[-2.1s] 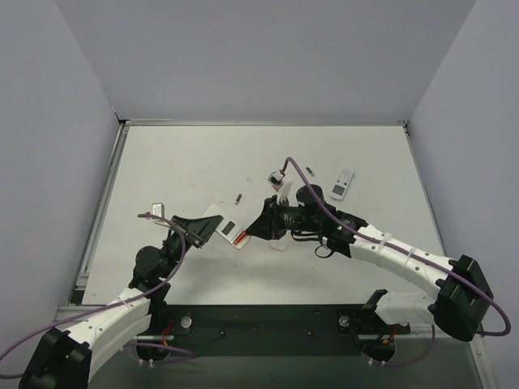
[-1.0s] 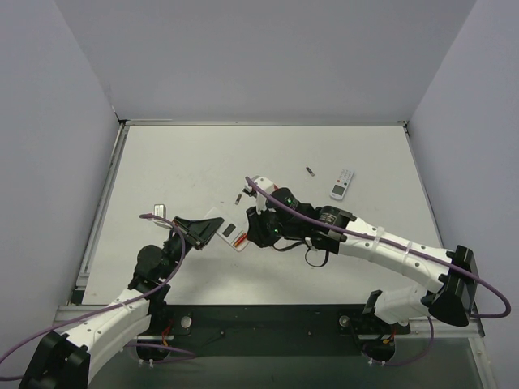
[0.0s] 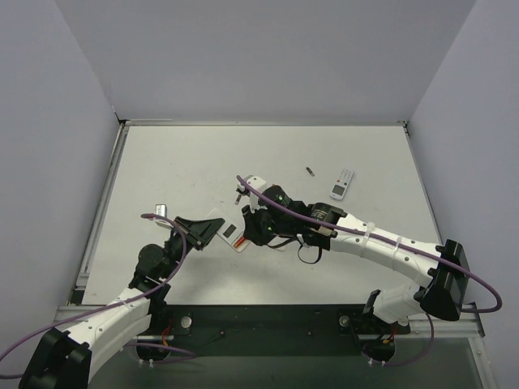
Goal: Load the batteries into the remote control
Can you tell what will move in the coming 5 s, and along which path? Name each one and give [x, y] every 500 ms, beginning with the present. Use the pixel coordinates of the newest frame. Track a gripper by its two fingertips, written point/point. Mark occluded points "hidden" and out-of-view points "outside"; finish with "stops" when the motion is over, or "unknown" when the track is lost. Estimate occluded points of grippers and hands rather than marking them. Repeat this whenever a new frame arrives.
red and orange battery: hidden [277, 189] [277, 189] [277, 189] [277, 189] [277, 189] [277, 189] hidden hidden [301, 224] hidden
robot's right gripper: [244, 236]/[246, 234] [241, 235]/[243, 233] [235, 238]/[237, 237] [234, 243]/[239, 236] [268, 210]/[283, 201] [283, 193]/[294, 190] [277, 193]/[285, 190] [276, 192]/[281, 190] [284, 196]/[286, 195] [300, 233]/[304, 232] [302, 246]/[308, 244]

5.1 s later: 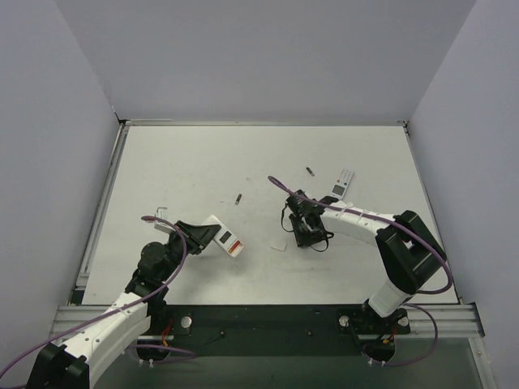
white remote control: [224, 237] [224, 237] [222, 233] [216, 224] [213, 218] stops
red and orange battery: [234, 247] [234, 247] [233, 244] [228, 233] [225, 225] stops
red and orange battery: hidden hidden hidden [253, 237] [244, 232] [232, 226] [228, 224] stops
robot's left gripper: [217, 226]/[218, 225] [217, 226]/[218, 225] [217, 226]/[218, 225] [208, 214]/[210, 213] [204, 207]/[206, 207] stops
robot's right gripper: [302, 246]/[308, 244] [300, 242]/[306, 241] [300, 244]/[304, 243] [263, 246]/[266, 245] [242, 240]/[245, 239] [229, 236]/[232, 236] [225, 232]/[228, 232] [226, 231]/[228, 232] [226, 230]/[229, 231] [227, 226]/[229, 228] [226, 225]/[233, 228]

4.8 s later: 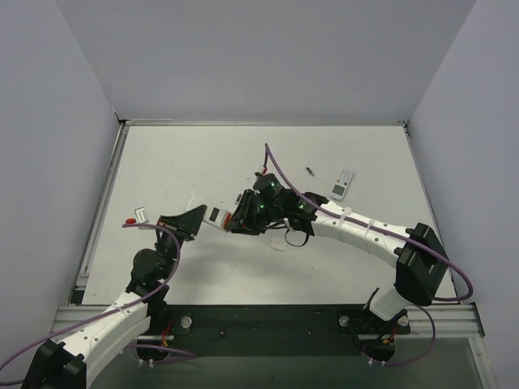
white remote control: [211, 214] [212, 216] [216, 221] [222, 230] [229, 239] [232, 243] stops
red and orange battery: [224, 220] [227, 224] [230, 229] [235, 239] [239, 249] hidden hidden hidden hidden hidden hidden
red and orange battery: [227, 221] [230, 226] [233, 230] [237, 241] [241, 251] hidden hidden hidden hidden hidden hidden
robot's left gripper: [202, 205]/[203, 204] [204, 206]/[204, 205] [207, 212]/[208, 211] [216, 222]/[216, 220] [222, 235]/[223, 232] [228, 233]/[229, 231] stops
robot's right gripper: [226, 226]/[232, 229] [224, 221]/[238, 227] [222, 215]/[247, 219] [243, 228]/[253, 217] [249, 254]/[251, 239] [250, 257]/[248, 246] [246, 266]/[243, 258] [244, 268]/[241, 259] [241, 266]/[239, 260] [239, 262]/[238, 258] [238, 263]/[236, 259]

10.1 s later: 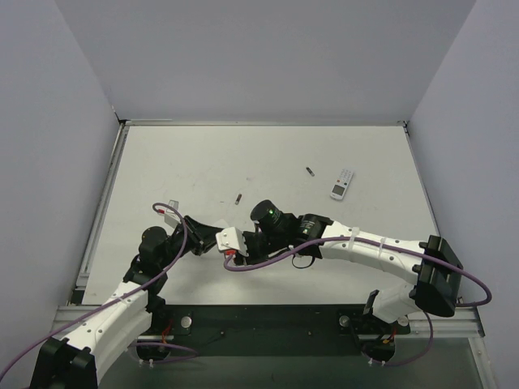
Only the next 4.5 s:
white remote control: [230, 239] [229, 240] [229, 241] [228, 244] [226, 247] [226, 248] [226, 246] [225, 244] [219, 242] [216, 245]
robot's left gripper: [226, 232]/[227, 230] [226, 233]/[227, 230] [225, 234]/[226, 231] [224, 235]/[226, 233] [222, 238]/[224, 236] [221, 239]/[223, 237] [222, 238]/[224, 236] [222, 232]/[224, 231] [213, 230]/[215, 229] [209, 234]/[212, 234]
robot's right gripper: [236, 264]/[234, 258] [235, 260]/[234, 257] [236, 262]/[235, 258] [235, 265]/[234, 262] [234, 268]/[233, 264] [233, 272]/[231, 267] [235, 275]/[232, 267] [252, 255]/[260, 222] [275, 236]/[305, 228] [265, 235]/[295, 230]

